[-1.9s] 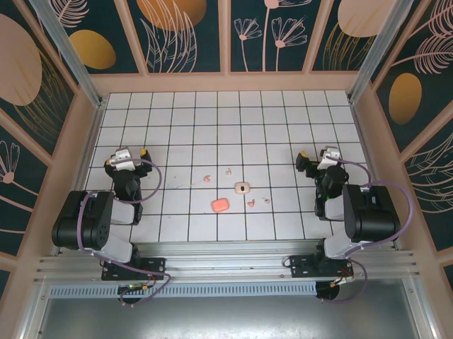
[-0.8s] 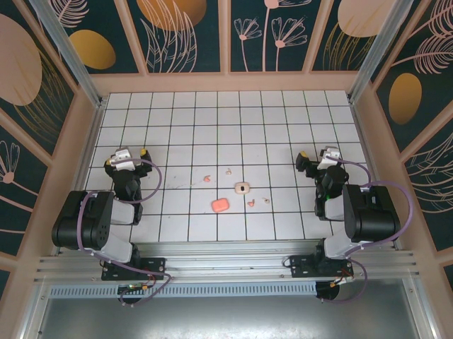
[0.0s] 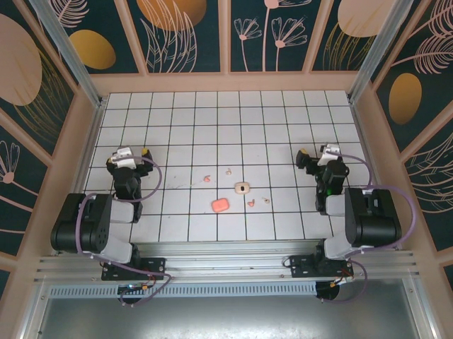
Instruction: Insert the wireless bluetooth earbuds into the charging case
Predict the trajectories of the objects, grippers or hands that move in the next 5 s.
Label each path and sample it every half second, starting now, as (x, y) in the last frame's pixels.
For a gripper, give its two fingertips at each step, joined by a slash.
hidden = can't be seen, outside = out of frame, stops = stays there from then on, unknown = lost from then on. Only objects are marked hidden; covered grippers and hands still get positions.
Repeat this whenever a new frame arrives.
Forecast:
beige earbud charging case: (242, 188) (242, 188) (242, 188) (242, 188) (242, 188) (242, 188) (242, 188) hidden (219, 147) (214, 147) (209, 147)
robot's left gripper: (118, 155)/(142, 150) (132, 119)/(152, 116) (164, 155)/(181, 153) (164, 174)/(182, 170) (166, 176)/(183, 172) (166, 180)/(184, 175) (168, 178)/(184, 174) (174, 161)/(186, 161) (192, 153)/(202, 159) (203, 151)/(212, 160) (202, 146)/(211, 155)
robot's right gripper: (304, 150)/(327, 152) (289, 124)/(313, 127) (249, 161)/(273, 165) (233, 174)/(254, 176) (233, 181)/(251, 182) (234, 188)/(251, 188) (236, 189)/(249, 188) (229, 173)/(241, 174) (217, 144)/(225, 147) (212, 143)/(217, 146) (206, 144)/(211, 148)

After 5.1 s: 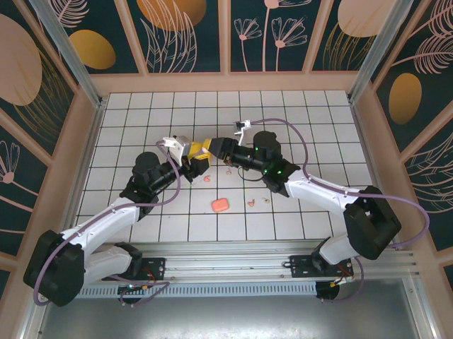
beige earbud charging case: (208, 148) (208, 148) (209, 148) (215, 148) (219, 146) (226, 147) (229, 151) (229, 153) (234, 153) (231, 158) (225, 162)
robot's left gripper: (202, 146)/(211, 154) (204, 147)/(209, 152) (206, 149)/(209, 152) (214, 149)/(216, 152) (216, 146)/(218, 149) (223, 149)/(224, 153) (227, 153)/(227, 158) (227, 155)/(227, 159) (226, 147)/(228, 162) (222, 152)/(224, 168) (223, 156)/(224, 170)
robot's right gripper: (206, 145)/(211, 148) (205, 146)/(210, 150) (208, 145)/(217, 149) (239, 139)/(251, 132) (243, 143)/(252, 131) (251, 149)/(256, 135) (245, 153)/(246, 138) (234, 160)/(233, 147) (237, 158)/(236, 153) (238, 159)/(239, 155) (231, 166)/(231, 161)

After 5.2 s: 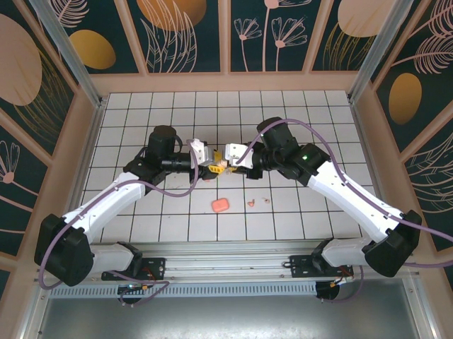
robot's right gripper: (231, 166)/(231, 161) (229, 166)/(231, 154) (234, 158)/(237, 146) (237, 157)/(240, 144) (254, 146)/(262, 137) (262, 181)/(272, 181) (255, 194)/(265, 194) (249, 198)/(259, 197) (256, 197)/(266, 196) (252, 194)/(262, 192) (257, 200)/(268, 199)

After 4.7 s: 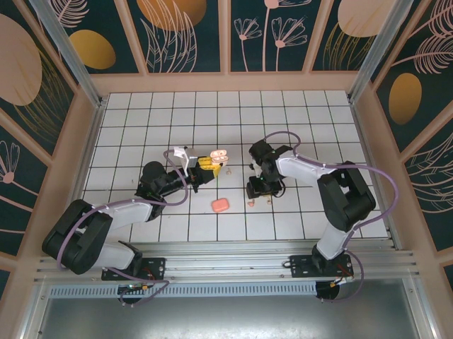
robot's right gripper: (253, 197)/(263, 195) (258, 200)/(269, 198) (259, 195)/(271, 194) (261, 196)/(273, 195) (265, 199)/(276, 198) (265, 207)/(276, 207) (265, 197)/(277, 196) (267, 198)/(277, 198) stops

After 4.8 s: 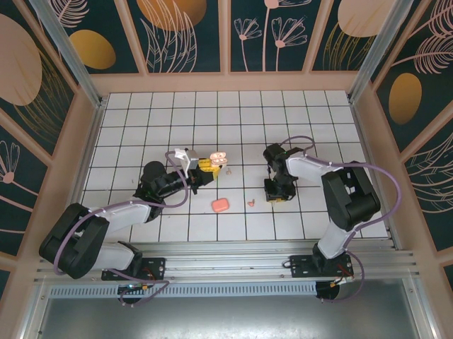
beige earbud: (274, 201) hidden hidden hidden hidden hidden hidden hidden hidden hidden (226, 162)
robot's right gripper: (272, 200)/(277, 200) (264, 187)/(268, 187) (251, 171)/(255, 171) (239, 162)/(243, 162) (231, 162)/(235, 162) (230, 162)/(234, 162) (229, 163)/(233, 163) (229, 163)/(233, 162) (227, 164)/(232, 163) (223, 166)/(233, 165) (230, 159)/(241, 156)

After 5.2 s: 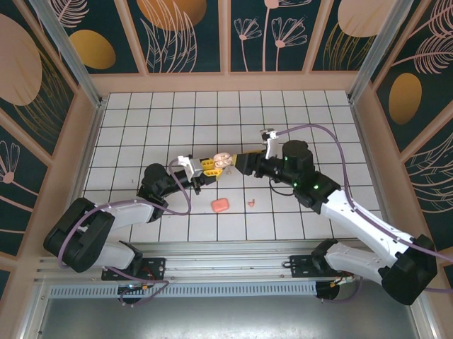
robot's right gripper: (234, 157)/(244, 154) (236, 156)/(242, 156) (233, 158)/(237, 157) (233, 159)/(235, 159) (232, 160)/(234, 160) (227, 164)/(229, 164) (230, 161)/(233, 161) (231, 155)/(233, 155) (228, 158)/(230, 158) (227, 158)/(230, 158) (237, 151)/(243, 151)

